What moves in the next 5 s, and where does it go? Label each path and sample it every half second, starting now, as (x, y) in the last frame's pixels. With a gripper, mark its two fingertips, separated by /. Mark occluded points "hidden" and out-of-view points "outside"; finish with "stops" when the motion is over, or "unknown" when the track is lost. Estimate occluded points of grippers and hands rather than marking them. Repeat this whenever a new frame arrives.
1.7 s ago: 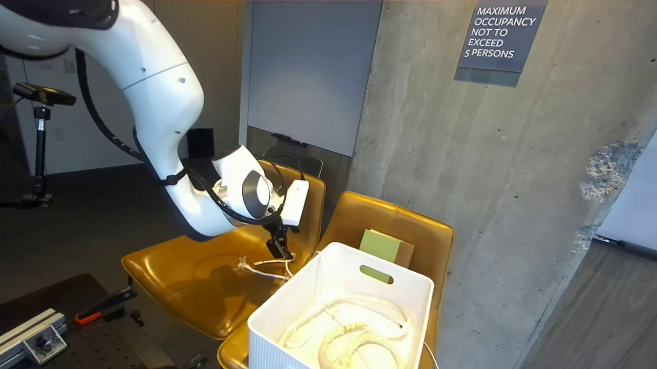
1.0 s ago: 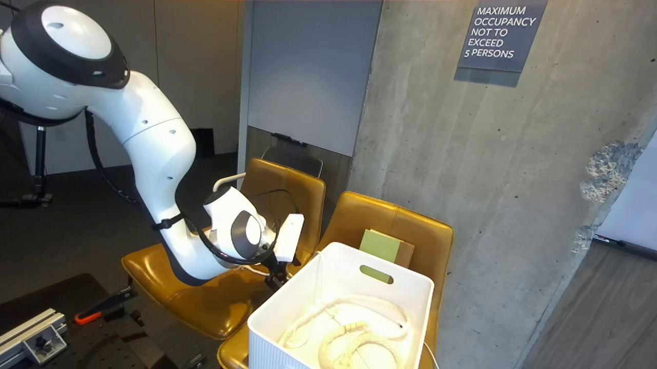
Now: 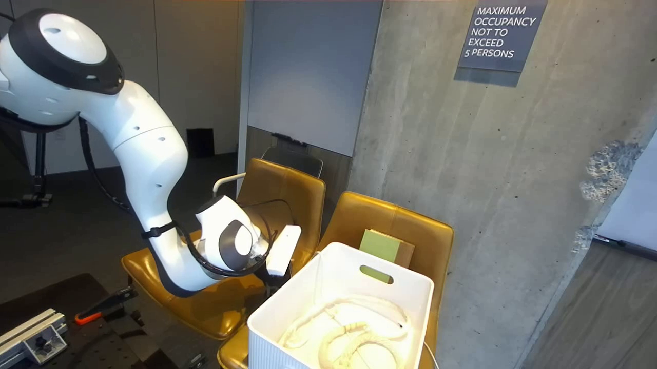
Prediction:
white rope with frayed ends: hidden hidden (272, 277) (283, 267) (299, 251) (319, 232) (339, 218) (375, 215) (429, 222) (409, 265) (374, 317)
gripper: (294, 292)/(294, 292) (290, 291)/(290, 291) (289, 282)/(288, 282) (305, 233)/(305, 233) (340, 185)/(340, 185) (380, 150)/(379, 150) (412, 123)/(411, 123) (458, 45)/(457, 46) (469, 44)/(468, 44) (467, 137)/(466, 137) (449, 187)/(439, 193)

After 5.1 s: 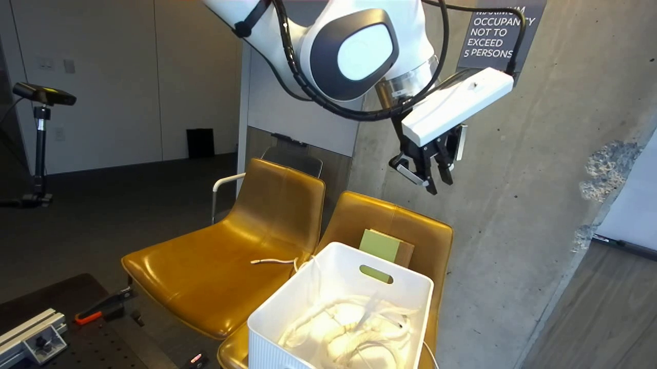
white rope with frayed ends: (370, 324) (369, 331) stops
smooth white cord: (301, 276) (301, 276) (301, 276) (301, 276) (301, 276) (301, 276) (301, 276) (301, 277) (301, 278) (321, 256) (344, 232)
gripper: (446, 183)/(433, 191) (382, 150)/(353, 170) (319, 174)/(291, 195) (310, 207)/(286, 227) (310, 237)/(290, 258) (309, 245)/(290, 266) (311, 255)/(292, 276) (305, 273)/(297, 283) (307, 277)/(305, 279) (310, 223)/(308, 225) (357, 182)/(354, 184)

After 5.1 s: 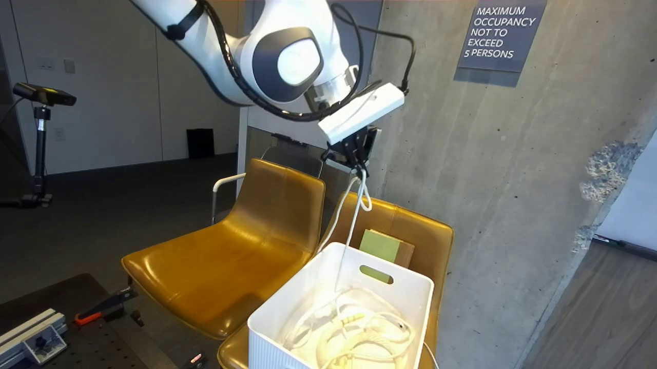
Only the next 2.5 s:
smooth white cord: (347, 229) (393, 207) (379, 249) (360, 294) (342, 340) (342, 340)
gripper: (365, 176)/(362, 178) (425, 125)/(421, 127) (381, 218)/(377, 219) (377, 222)/(364, 224) (404, 234)/(360, 235) (422, 260)/(361, 257)

